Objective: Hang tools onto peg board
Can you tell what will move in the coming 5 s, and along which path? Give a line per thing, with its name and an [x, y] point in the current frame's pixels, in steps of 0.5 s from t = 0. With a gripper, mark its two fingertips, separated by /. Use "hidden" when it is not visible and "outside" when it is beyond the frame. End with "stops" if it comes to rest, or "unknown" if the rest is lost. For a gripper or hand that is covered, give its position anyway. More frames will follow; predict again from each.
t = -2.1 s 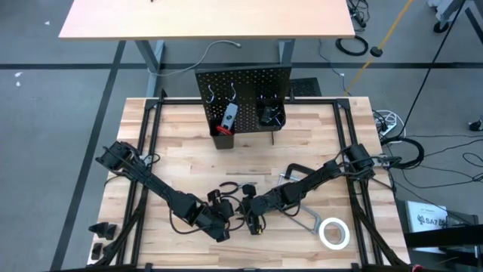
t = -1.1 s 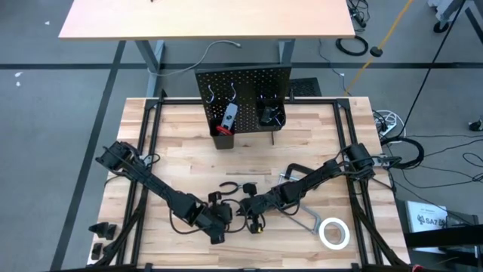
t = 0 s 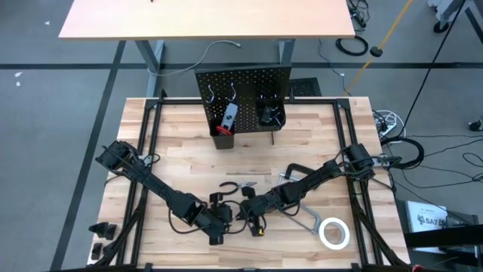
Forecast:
small silver wrench: hidden hidden hidden [226, 215] [222, 208] [208, 165] [196, 132] [199, 127] [209, 127] [216, 123] [218, 120]
robot's left gripper: [230, 214]/[230, 224] [230, 214]/[230, 224] [231, 217]/[231, 219] [231, 218]/[231, 218] [227, 212]/[227, 212] [213, 160]/[213, 161] [197, 122]/[197, 122] [199, 120]/[199, 120] [209, 120]/[209, 120] [220, 117]/[220, 117] [220, 113]/[220, 113]
robot's right gripper: [236, 219]/[236, 218] [234, 218]/[234, 218] [234, 218]/[234, 217] [234, 218]/[234, 212] [247, 213]/[246, 205] [255, 203]/[256, 194] [254, 201]/[255, 192] [253, 196]/[253, 188] stops

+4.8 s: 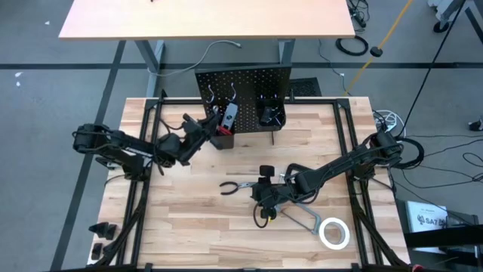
small silver wrench: [217, 119] [218, 122] hidden hidden hidden [218, 131] stops
robot's left gripper: [220, 113]/[220, 114] [218, 111]/[220, 113] [217, 113]/[222, 116] [226, 145]/[229, 151] [225, 184]/[226, 190] [222, 181]/[224, 187] [222, 184]/[223, 190] [224, 187]/[225, 196] stops
robot's right gripper: [251, 195]/[251, 187] [251, 195]/[251, 187] [251, 195]/[251, 187] [253, 200]/[253, 192] [254, 203]/[254, 194] [244, 200]/[244, 191] [239, 195]/[239, 187] [236, 196]/[236, 183] [241, 196]/[240, 184] [240, 190]/[240, 178] [244, 188]/[244, 185]

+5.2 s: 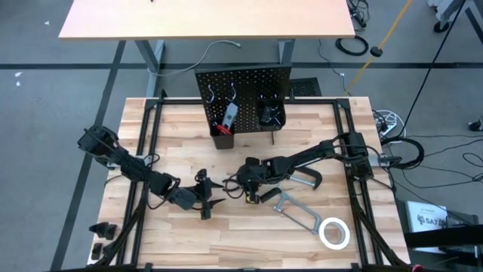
black-handled pliers: [239, 185] [239, 179] [239, 174] [237, 172] [235, 171] [235, 171] [236, 168] [237, 165] [228, 153] [215, 135] [212, 126]
robot's left gripper: [224, 187]/[225, 199] [221, 183]/[223, 195] [221, 178]/[224, 190] [224, 178]/[226, 191] [224, 169]/[227, 181] [230, 162]/[233, 173] [233, 159]/[237, 167] [236, 165]/[236, 166] [227, 154]/[228, 155] [207, 129]/[208, 130] [211, 118]/[212, 119]
robot's right gripper: [244, 187]/[244, 184] [247, 172]/[248, 169] [245, 172]/[246, 169] [240, 175]/[242, 172] [239, 175]/[241, 172] [239, 174]/[241, 171] [242, 170]/[244, 167] [241, 171]/[244, 166] [243, 179]/[250, 168] [265, 181]/[273, 168] [269, 183]/[276, 171]

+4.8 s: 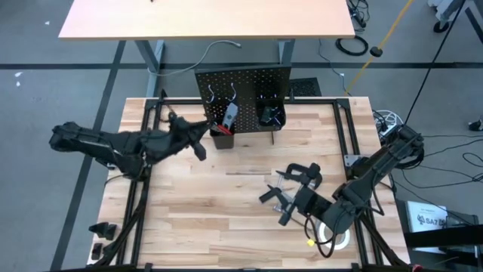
robot's left gripper: [209, 122]/[210, 123] [215, 119]/[216, 120] [218, 117]/[219, 119] [217, 117]/[220, 120] [216, 115]/[221, 122] [209, 117]/[214, 124] [201, 130]/[204, 133] [209, 130]/[209, 130] [212, 123]/[212, 123] [211, 123]/[211, 123] [215, 159]/[215, 159]
robot's right gripper: [269, 184]/[276, 171] [269, 184]/[276, 171] [269, 184]/[276, 171] [269, 184]/[276, 171] [269, 184]/[276, 171] [269, 184]/[276, 172] [269, 184]/[276, 171] [268, 181]/[275, 169] [268, 181]/[276, 169] [268, 182]/[276, 170] [264, 194]/[269, 180]

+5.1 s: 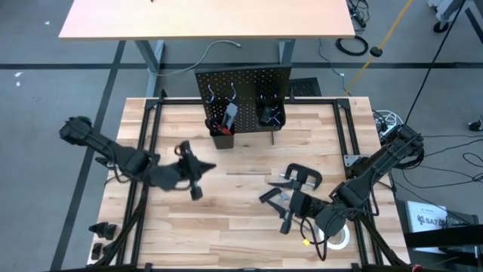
black C-clamp: [301, 176] [301, 176] [301, 176] [301, 176] [301, 176] [301, 176] [300, 177] [300, 177] [295, 178] [287, 184] [269, 186]
robot's left gripper: [216, 164]/[216, 164] [215, 197]/[215, 197] [220, 200]/[220, 200] [223, 204]/[223, 205] [228, 195]/[227, 206] stops
robot's right gripper: [263, 196]/[268, 183] [271, 200]/[275, 188] [298, 173]/[307, 166] [306, 171]/[314, 164] [306, 174]/[311, 167] [305, 173]/[309, 165] [305, 175]/[308, 169] [306, 173]/[308, 169] [303, 172]/[304, 167] [293, 179]/[295, 174] [281, 186]/[283, 180]

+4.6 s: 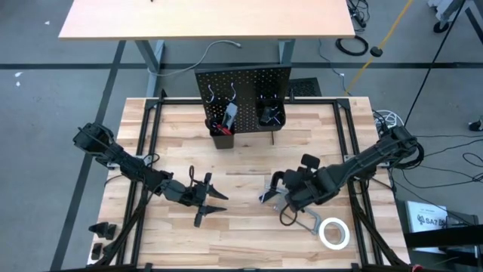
black C-clamp: [285, 186] [263, 186] [241, 187] [236, 188] stops
robot's left gripper: [228, 200]/[226, 210] [227, 197]/[225, 207] [215, 195]/[213, 204] stops
robot's right gripper: [292, 180]/[294, 175] [272, 188]/[274, 183] [242, 181]/[243, 175] [242, 182]/[243, 177] [250, 187]/[254, 170] [279, 208]/[285, 188] [311, 223]/[318, 204] [330, 222]/[338, 206] [334, 225]/[340, 210] [338, 229]/[344, 213] [340, 224]/[341, 221]

